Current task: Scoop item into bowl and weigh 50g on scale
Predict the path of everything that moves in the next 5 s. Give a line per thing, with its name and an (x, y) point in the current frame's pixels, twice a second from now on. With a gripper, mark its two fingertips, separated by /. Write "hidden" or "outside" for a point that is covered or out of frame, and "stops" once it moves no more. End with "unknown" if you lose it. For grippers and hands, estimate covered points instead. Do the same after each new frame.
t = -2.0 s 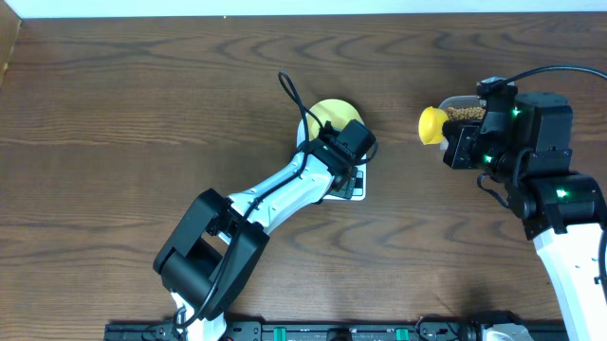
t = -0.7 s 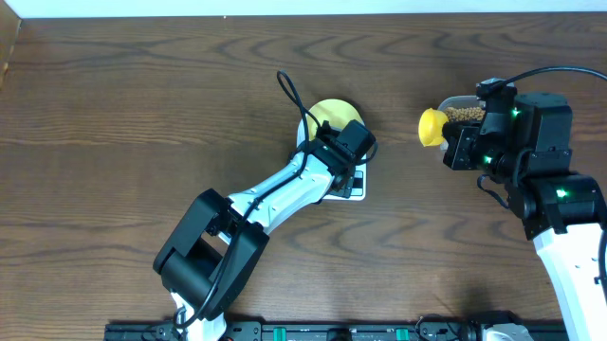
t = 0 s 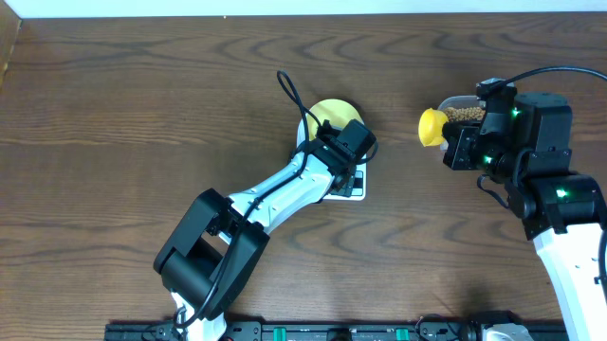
robot's left gripper: (299, 168)/(337, 178) (297, 170)/(335, 181) (297, 170)/(335, 181) (297, 170)/(336, 181) (298, 171)/(336, 181) (298, 170)/(337, 181) (300, 170)/(339, 180) (300, 170)/(338, 180) (298, 173)/(336, 183) (295, 175)/(334, 185) (284, 164)/(329, 174)

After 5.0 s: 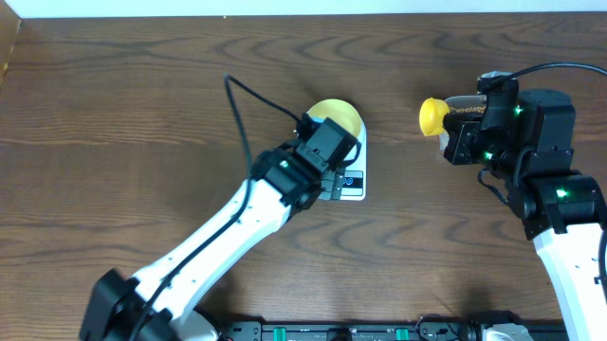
yellow scoop: (436, 117) (438, 117) (441, 115) (442, 115) (443, 124) (445, 131) (449, 131) (449, 132) (449, 131) (465, 133) (485, 133)
robot's left gripper: (284, 164)/(329, 174) (288, 164)/(333, 183) (277, 163)/(321, 182) (271, 159)/(315, 177) (271, 159)/(315, 177) (271, 159)/(315, 177) (271, 159)/(315, 177) (271, 155)/(312, 180) (265, 159)/(302, 190) (277, 158)/(311, 193) (278, 159)/(312, 193)
robot's right gripper: (446, 119)/(446, 119) (448, 118)/(448, 118) (450, 117)/(450, 117) (450, 116)/(450, 116) (454, 124)/(454, 124) (453, 130)/(453, 130) (455, 132)/(455, 132) (455, 132)/(455, 132) (455, 130)/(455, 130) (462, 130)/(462, 130) (503, 129)/(503, 129)

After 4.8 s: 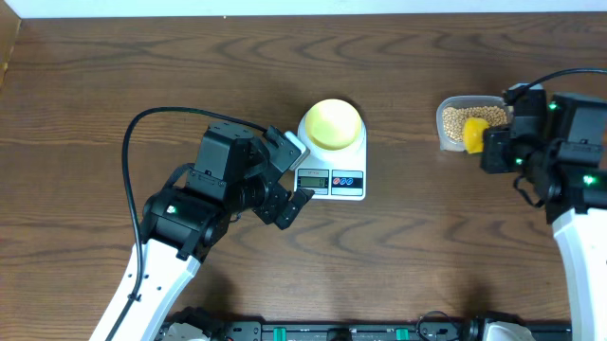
yellow scoop: (478, 135) (496, 130) (498, 123) (491, 122) (485, 122) (479, 121) (476, 123) (475, 124) (475, 124) (471, 120) (469, 119)
robot's right gripper: (487, 134)/(487, 134) (502, 125)/(502, 125) (502, 121)/(502, 121) (495, 125)/(495, 125) (488, 126)/(488, 126) (482, 133)/(482, 133) (479, 133)/(479, 133) (477, 134)/(477, 134) (481, 135)/(481, 135) (472, 138)/(472, 138) (470, 137)/(470, 137)

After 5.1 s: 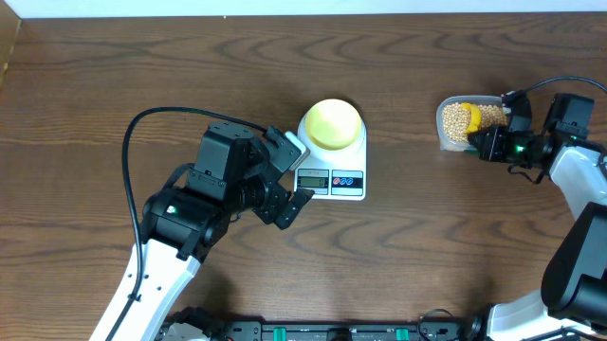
yellow scoop: (469, 118) (470, 118) (472, 118) (477, 114) (475, 107) (462, 105) (428, 104) (380, 103) (348, 107) (340, 113) (341, 112)
robot's right gripper: (470, 137)/(470, 137) (471, 137)/(471, 137) (479, 136)/(479, 136) (486, 132)/(486, 132) (486, 124)/(486, 124) (481, 122)/(481, 122) (440, 117)/(440, 117) (393, 116)/(393, 116) (363, 122)/(363, 122) (355, 123)/(355, 123) (356, 120)/(356, 120)

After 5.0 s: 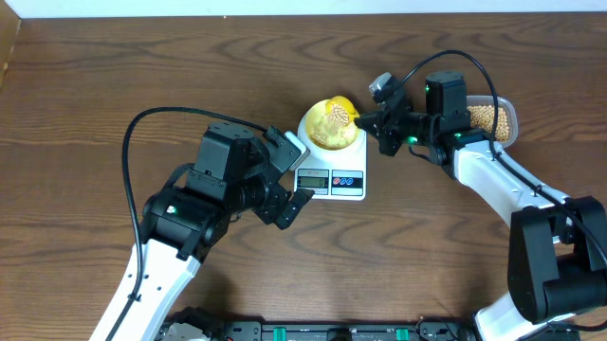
yellow scoop: (341, 112) (339, 112) (335, 110) (359, 95) (383, 79) (397, 70) hidden hidden hidden hidden hidden
robot's right gripper: (356, 120)/(356, 120) (353, 122)/(353, 122) (351, 119)/(351, 119) (351, 113)/(351, 113) (375, 96)/(375, 96) (437, 100)/(437, 100) (480, 119)/(480, 119) (497, 128)/(497, 128) (497, 133)/(497, 133) (491, 130)/(491, 130) (484, 131)/(484, 131)

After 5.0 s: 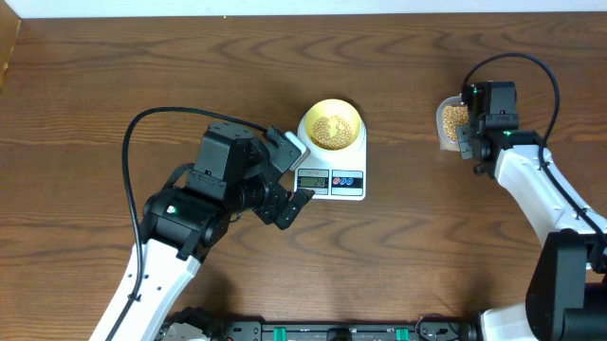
yellow scoop: hidden hidden hidden (477, 115) (471, 115) (469, 115) (468, 115) (467, 116) stops
robot's right gripper: (484, 131)/(484, 131) (478, 131)/(478, 131) (472, 131)/(472, 131) (472, 133)/(472, 133) (465, 133)/(465, 133) (463, 131)/(463, 131) (462, 127)/(462, 127) (462, 131)/(462, 131) (461, 131)/(461, 131) (461, 132)/(461, 132) (458, 136)/(458, 136)

